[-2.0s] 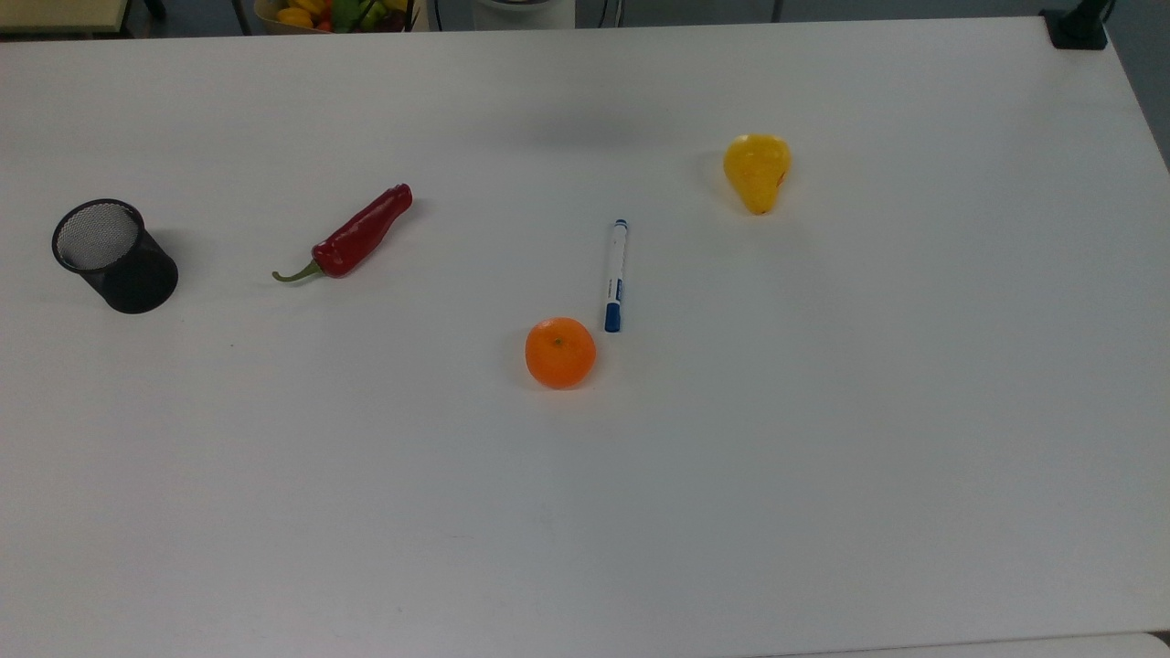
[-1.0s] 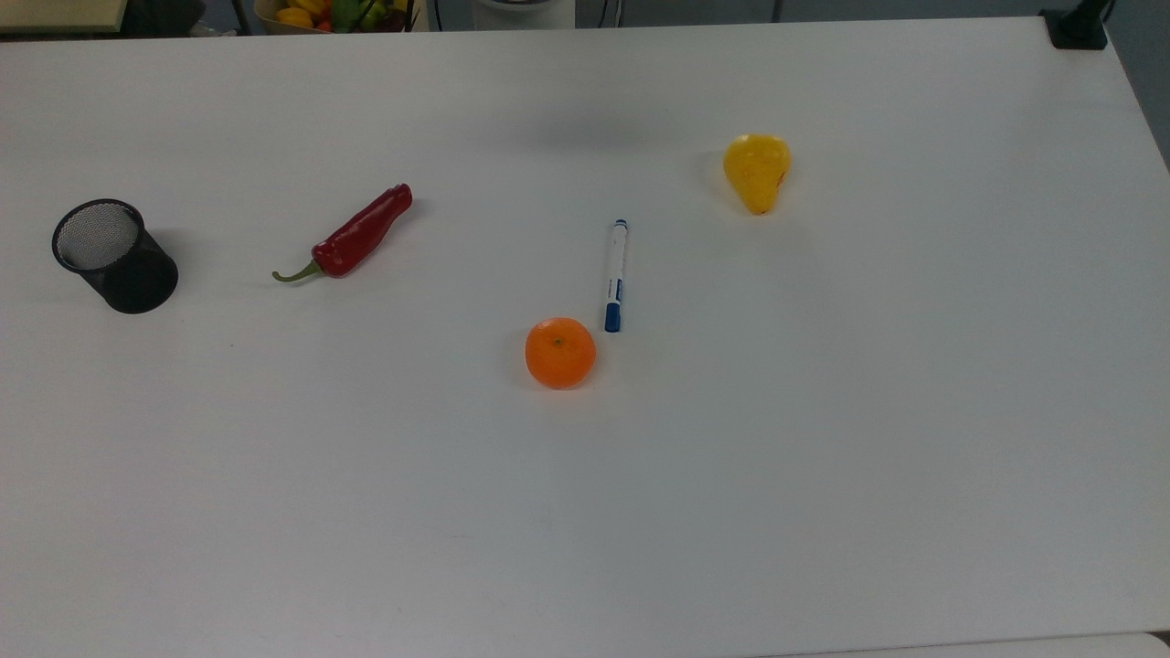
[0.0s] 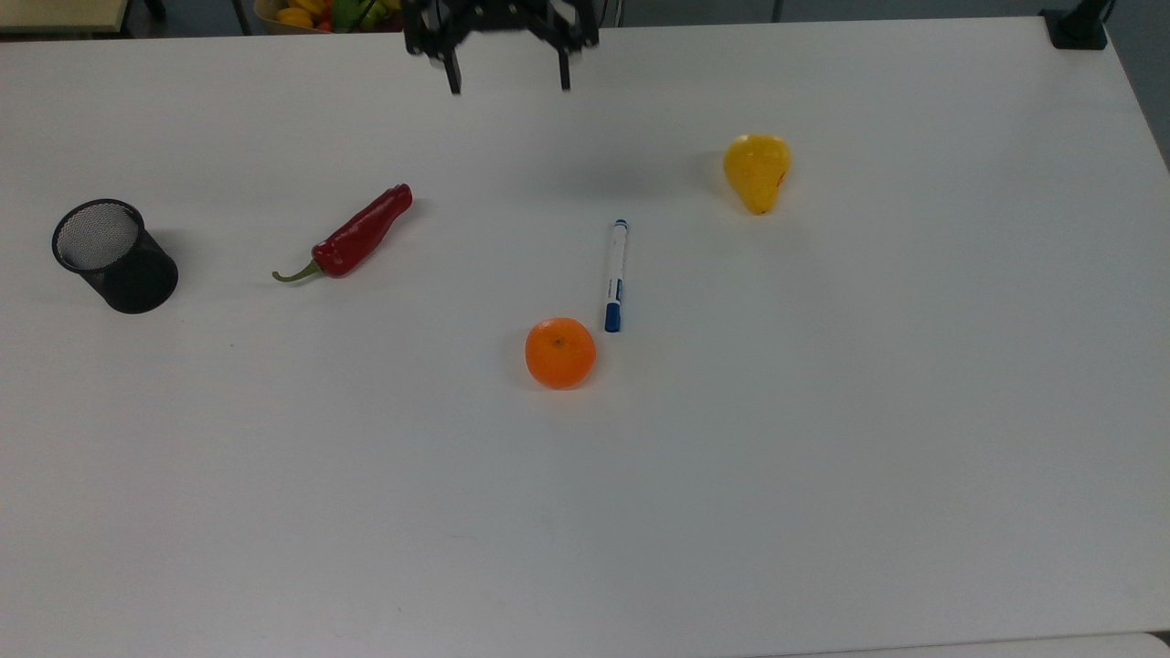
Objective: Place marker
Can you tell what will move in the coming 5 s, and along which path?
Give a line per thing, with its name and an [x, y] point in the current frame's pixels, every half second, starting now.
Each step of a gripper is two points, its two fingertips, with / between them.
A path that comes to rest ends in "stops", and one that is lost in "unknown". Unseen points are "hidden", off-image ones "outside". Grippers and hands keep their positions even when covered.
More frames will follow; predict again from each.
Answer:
white marker with blue cap: [616, 276] [616, 276] [616, 276] [616, 276] [616, 276] [616, 276] [614, 276] [607, 268] [578, 214] [533, 126] [434, 47]
black two-finger gripper: [455, 93]/[567, 90] [532, 195]/[630, 202] [556, 261]/[647, 273] [568, 280]/[652, 293] [574, 294]/[646, 305] [587, 305]/[624, 311] [597, 307]/[616, 311] [590, 300]/[611, 304] [560, 245]/[582, 248] [512, 158]/[538, 161] [411, 80]/[436, 80]

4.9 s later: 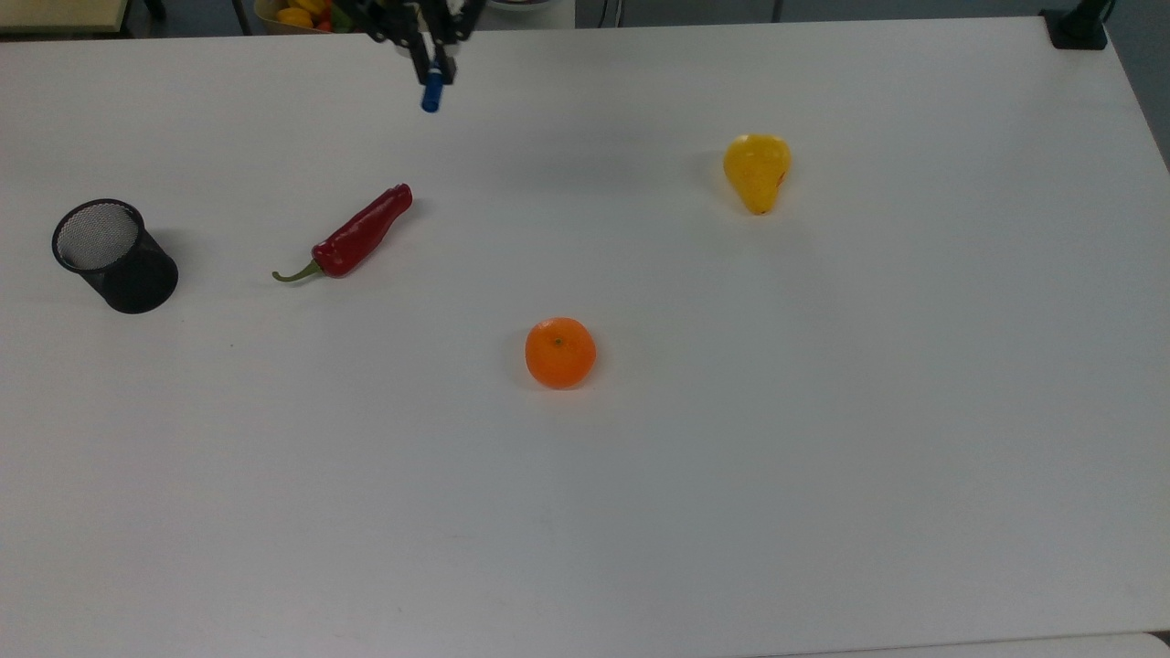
white marker with blue cap: [446, 49] [341, 31] [191, 67] [96, 133] [47, 188] [32, 229] [62, 240] [75, 245] [103, 248] stops
black two-finger gripper: [424, 82]/[450, 82] [311, 62]/[337, 60] [158, 89]/[183, 89] [62, 151]/[85, 155] [21, 205]/[38, 210] [6, 241]/[17, 247] [23, 247]/[42, 254] [27, 245]/[51, 258] [10, 231]/[67, 265] [7, 192]/[92, 237] [41, 108]/[127, 145]

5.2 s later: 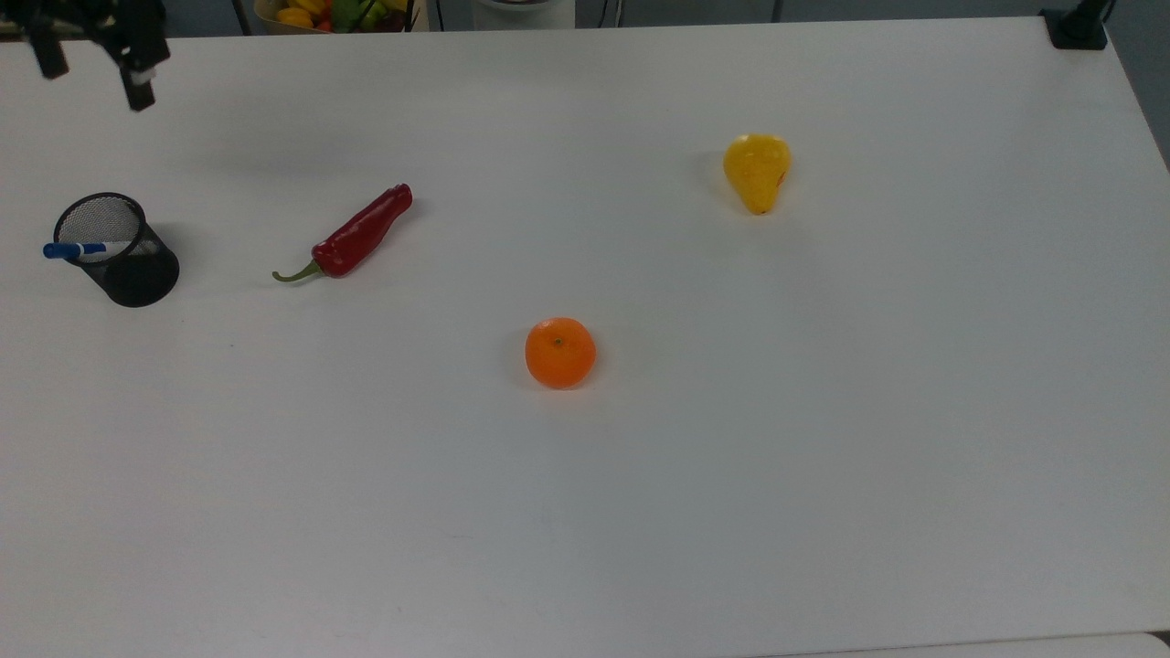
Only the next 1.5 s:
black two-finger gripper: [55, 75]/[141, 108] [157, 17]/[250, 32] [339, 7]/[449, 12] [388, 26]/[502, 26]

